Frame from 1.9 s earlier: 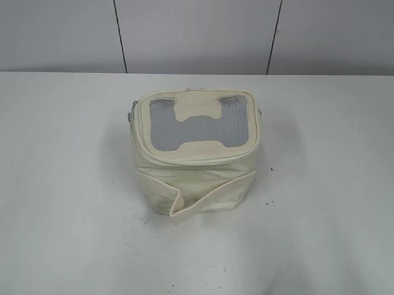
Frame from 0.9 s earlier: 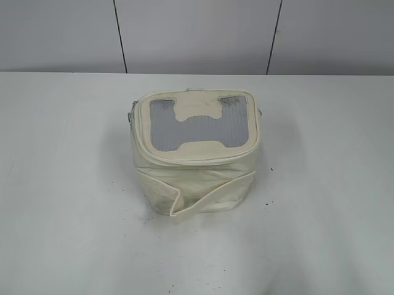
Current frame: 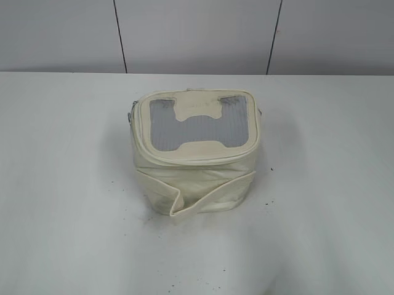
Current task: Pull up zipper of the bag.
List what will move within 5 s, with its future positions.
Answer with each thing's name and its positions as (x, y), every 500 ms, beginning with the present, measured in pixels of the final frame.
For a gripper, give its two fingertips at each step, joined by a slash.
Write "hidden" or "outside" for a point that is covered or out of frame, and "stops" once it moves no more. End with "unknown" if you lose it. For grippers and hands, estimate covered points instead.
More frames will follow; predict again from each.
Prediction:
metal ring zipper pull: (131, 114) (131, 114) (131, 114) (131, 114) (131, 114) (130, 112) (129, 111) (130, 109) (131, 105) (130, 108) (126, 128)
robot's left gripper: outside outside (43, 96)/(58, 95) (89, 110)/(102, 109) (97, 110)/(109, 109) (99, 107)/(111, 111) (108, 101)/(116, 114) (105, 88)/(115, 108) (119, 96)/(131, 116) (124, 112)/(124, 112) (114, 135)/(114, 135)
robot's right gripper: outside outside (298, 74)/(331, 60) (211, 61)/(226, 50) (154, 90)/(166, 78) (163, 103)/(171, 95) (167, 103)/(168, 102) stops

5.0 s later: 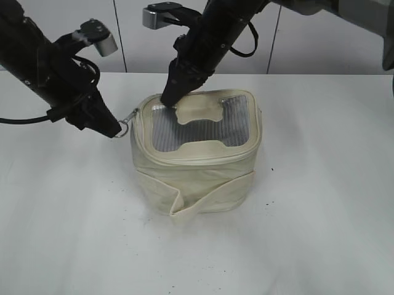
cream fabric bag: (196, 152) (196, 151) (201, 149) (206, 147) (205, 146) (204, 147) (202, 148) stops
metal ring zipper pull: (124, 125) (151, 167) (164, 189) hidden hidden hidden (183, 185) (182, 179) (192, 179) (201, 180) (203, 179)
metal ring zipper pull: (260, 114) (260, 114) (260, 114) hidden hidden (264, 109) (264, 111) (264, 112) (266, 116) (267, 122) (267, 124)
robot's left gripper: (115, 132)/(115, 132) (125, 166)/(125, 166) (198, 204)/(198, 204) (240, 184)/(240, 184) (242, 186)/(242, 186) (198, 180)/(198, 180) (175, 190)/(175, 190) (167, 181)/(167, 181) (163, 157)/(182, 171) (174, 66)/(200, 80) (183, 53)/(207, 60)
robot's right gripper: (169, 101)/(170, 101) (169, 97)/(170, 96) (169, 98)/(170, 97) (170, 98)/(171, 97) (171, 97)/(172, 97) (171, 96)/(172, 96) (171, 95)/(172, 95) (172, 95)/(173, 95) (169, 91)/(183, 84) (222, 46)/(243, 41) (282, 48)/(306, 47)

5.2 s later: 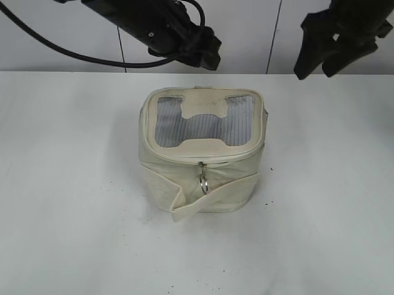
metal ring zipper pull: (203, 179) (204, 180) (205, 183) (205, 184) (206, 184) (206, 184) (207, 184) (204, 185) (195, 185) stops
metal ring zipper pull: (267, 124) (267, 124) hidden hidden hidden hidden (264, 168) (236, 177) (216, 181) (203, 183) (204, 183)
robot's left gripper: (194, 58)/(217, 65) (217, 81)/(238, 89) (228, 100)/(231, 102) (228, 103)/(229, 104) (227, 104)/(228, 104) (227, 104)/(229, 104) (227, 102)/(229, 103) (227, 102)/(229, 103) (227, 101)/(229, 101) (205, 71)/(216, 77) outside/(104, 3)
robot's right gripper: (299, 76)/(324, 75) (312, 146)/(339, 145) (293, 147)/(317, 146) (279, 154)/(298, 145) (256, 141)/(269, 134) (270, 138)/(270, 138) (279, 161)/(279, 161) (214, 192)/(214, 192) (199, 190)/(209, 185) (286, 149)/(326, 141) outside

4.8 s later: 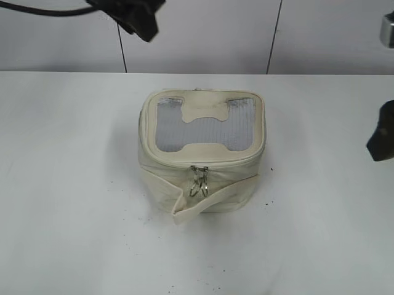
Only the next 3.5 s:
robot's left gripper: (135, 25)/(150, 33) outside outside outside stops
robot's right gripper: (376, 152)/outside outside outside stops

